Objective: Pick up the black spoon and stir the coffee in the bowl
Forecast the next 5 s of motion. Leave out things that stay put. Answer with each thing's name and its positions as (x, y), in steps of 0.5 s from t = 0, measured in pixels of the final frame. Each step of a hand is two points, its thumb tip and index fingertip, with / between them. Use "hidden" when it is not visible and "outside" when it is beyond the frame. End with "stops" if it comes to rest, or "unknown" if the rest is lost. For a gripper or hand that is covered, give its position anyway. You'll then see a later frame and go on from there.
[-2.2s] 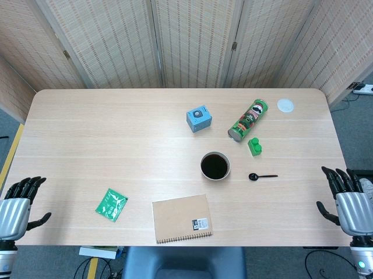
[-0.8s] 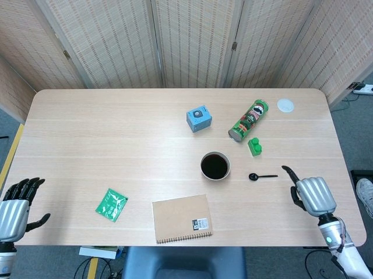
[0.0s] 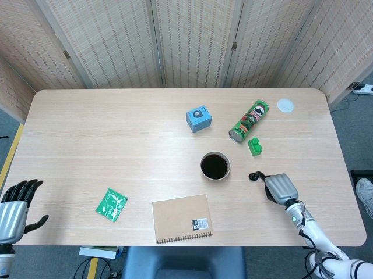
black spoon: (260, 177) (260, 177) (254, 177) (249, 182) (252, 194) stops
left hand: (48, 216)/(43, 181) (45, 217)/(40, 183) (44, 218)/(38, 184) (44, 219)/(38, 184) (45, 219)/(39, 185) (45, 220)/(39, 185) (44, 221)/(38, 186) (44, 221)/(38, 186) (43, 222)/(36, 187) (42, 224)/(35, 189) (41, 225)/(34, 190)
right hand: (266, 186)/(255, 174) (261, 187)/(252, 176) (257, 191)/(246, 178) (261, 194)/(249, 183) (266, 192)/(255, 182) (263, 192)/(252, 183) (256, 199)/(248, 187) (247, 210)/(246, 189) (249, 212)/(244, 193) (252, 210)/(242, 197) (249, 205)/(240, 195)

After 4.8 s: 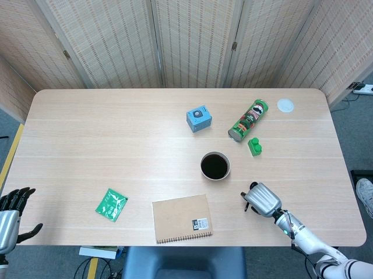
black spoon: (252, 194) (251, 192) (248, 191) (248, 191) (247, 191) (246, 190) (246, 189) (241, 181) (227, 169) (214, 165) (209, 166)
left hand: (42, 224)/(35, 189) (40, 226)/(33, 191) (39, 226)/(31, 191) (38, 227)/(30, 192) (38, 227)/(30, 191) (37, 227)/(29, 192) (37, 227)/(28, 192) (38, 226)/(30, 191) (40, 226)/(33, 191) (38, 227)/(30, 192) (36, 228)/(27, 193)
right hand: (251, 207)/(242, 196) (245, 202)/(237, 194) (241, 200)/(232, 191) (240, 201)/(233, 194) (238, 201)/(230, 194) (237, 201)/(230, 195) (237, 198)/(230, 192) (232, 188)/(227, 182) (222, 174)/(220, 167) (206, 169)/(203, 163) (199, 169)/(198, 163)

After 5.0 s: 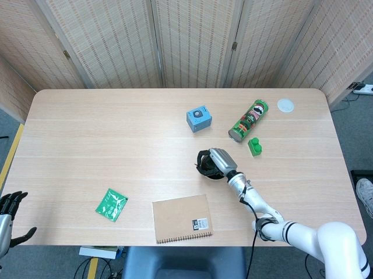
black spoon: (209, 166) (220, 166) (214, 162) (214, 166) (219, 163) (215, 165) (218, 166) (219, 163) (221, 165) (215, 164) (217, 165)
right hand: (199, 169)/(198, 163) (211, 170)/(210, 164) (205, 165)/(203, 159) (206, 169)/(205, 164) (211, 165)/(211, 160) (207, 168)/(205, 162) (209, 170)/(208, 164) (210, 166)/(209, 161) (212, 168)/(212, 162) (207, 167)/(206, 161) (208, 169)/(206, 163)

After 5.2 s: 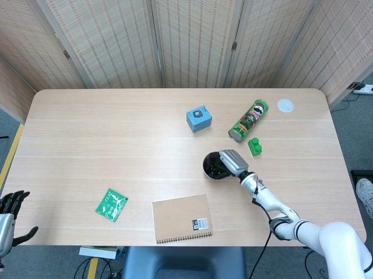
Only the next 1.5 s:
black spoon: (220, 166) (214, 171) stops
left hand: (38, 227)/(30, 192) (40, 224)/(32, 189) (48, 217)/(41, 183) (59, 213)/(54, 178)
right hand: (210, 170)/(209, 165) (220, 176)/(215, 146) (264, 175)/(258, 148) (307, 191)/(305, 160)

